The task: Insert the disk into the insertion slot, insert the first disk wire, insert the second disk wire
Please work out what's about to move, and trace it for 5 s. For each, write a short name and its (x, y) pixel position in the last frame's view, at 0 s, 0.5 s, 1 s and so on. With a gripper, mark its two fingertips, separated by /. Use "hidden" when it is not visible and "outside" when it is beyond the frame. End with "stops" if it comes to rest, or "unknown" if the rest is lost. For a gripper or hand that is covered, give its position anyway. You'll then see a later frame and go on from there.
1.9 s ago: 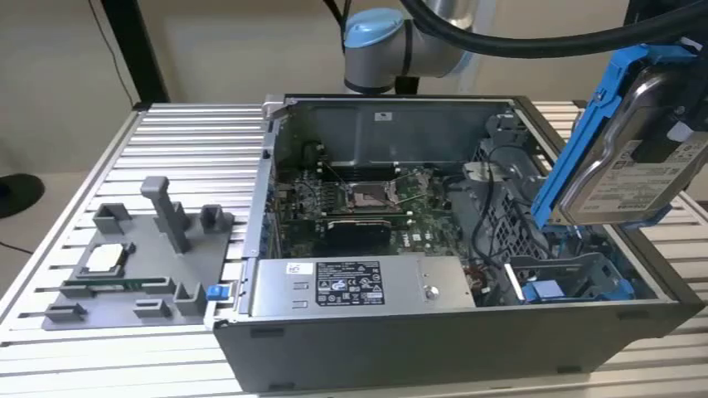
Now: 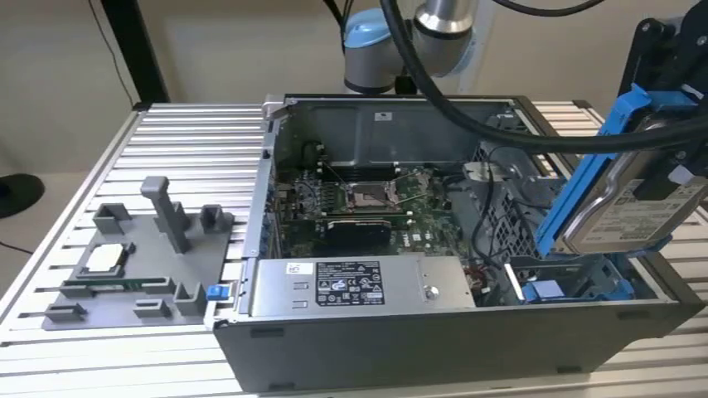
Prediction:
hard disk in blue caddy: (629, 175) (627, 182) (624, 190) (621, 197) (616, 203) (610, 208) (604, 213) (597, 218) (590, 228) (583, 240) (576, 252)
gripper: (635, 180)/(635, 180) (631, 189)/(631, 189) (629, 197)/(629, 197) (623, 203)/(623, 203) (615, 209)/(615, 209) (606, 213)/(606, 213) (599, 217)/(599, 217) (594, 222)/(594, 222) (592, 226)/(592, 226) (587, 230)/(587, 230) (582, 234)/(582, 234)

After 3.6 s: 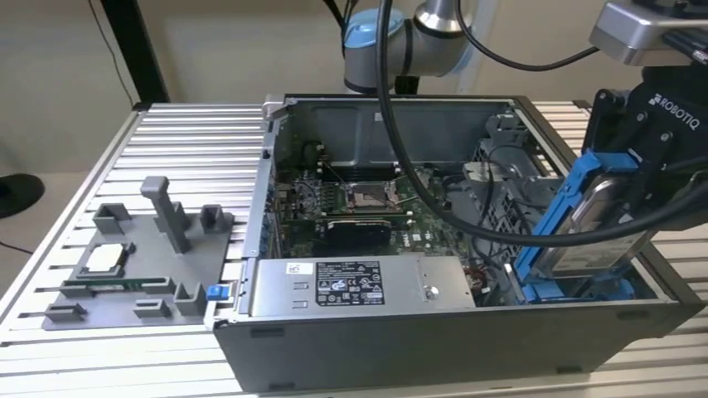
hard disk in blue caddy: (596, 219) (589, 231) (582, 242) (574, 254) (566, 269) (555, 288) (547, 303) stops
gripper: (594, 223)/(594, 223) (591, 226)/(591, 226) (586, 231)/(586, 231) (582, 234)/(582, 234) (566, 194)/(618, 263) (566, 194)/(618, 263) (570, 186)/(623, 255) (570, 182)/(624, 250) (569, 181)/(625, 247) (564, 176)/(619, 240) (558, 173)/(612, 234)

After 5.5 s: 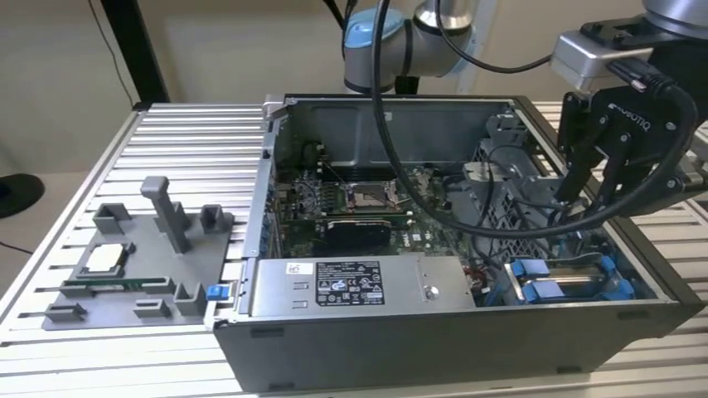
gripper: (556, 174)/(611, 235) (552, 175)/(613, 234) (550, 176)/(616, 234) (547, 177)/(613, 235) (544, 178)/(610, 235) (544, 178)/(610, 236) (545, 178)/(611, 236) (546, 178)/(612, 236) (546, 178)/(612, 235) (546, 178)/(612, 235) (571, 213)/(571, 213)

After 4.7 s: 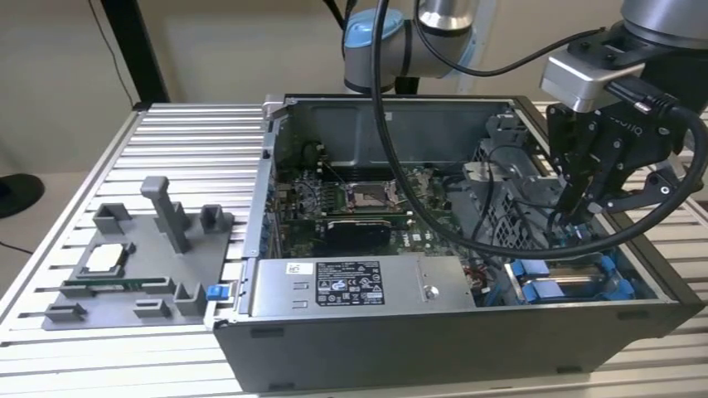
gripper: (546, 178)/(612, 235) (571, 213)/(571, 213) (571, 213)/(571, 213) (571, 213)/(571, 213) (573, 213)/(573, 213) (577, 214)/(577, 214) (580, 216)/(580, 216) (581, 220)/(581, 220) (581, 224)/(581, 224) (583, 227)/(583, 227) (582, 231)/(582, 231)

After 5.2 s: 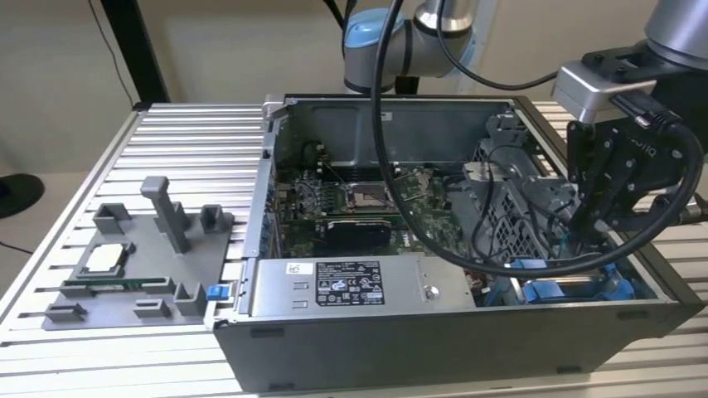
gripper: (582, 232)/(582, 232) (580, 233)/(580, 233) (578, 233)/(578, 233) (576, 234)/(576, 234) (575, 235)/(575, 235) (574, 236)/(574, 236) (578, 237)/(578, 237) (586, 238)/(586, 238) (594, 239)/(594, 239) stops

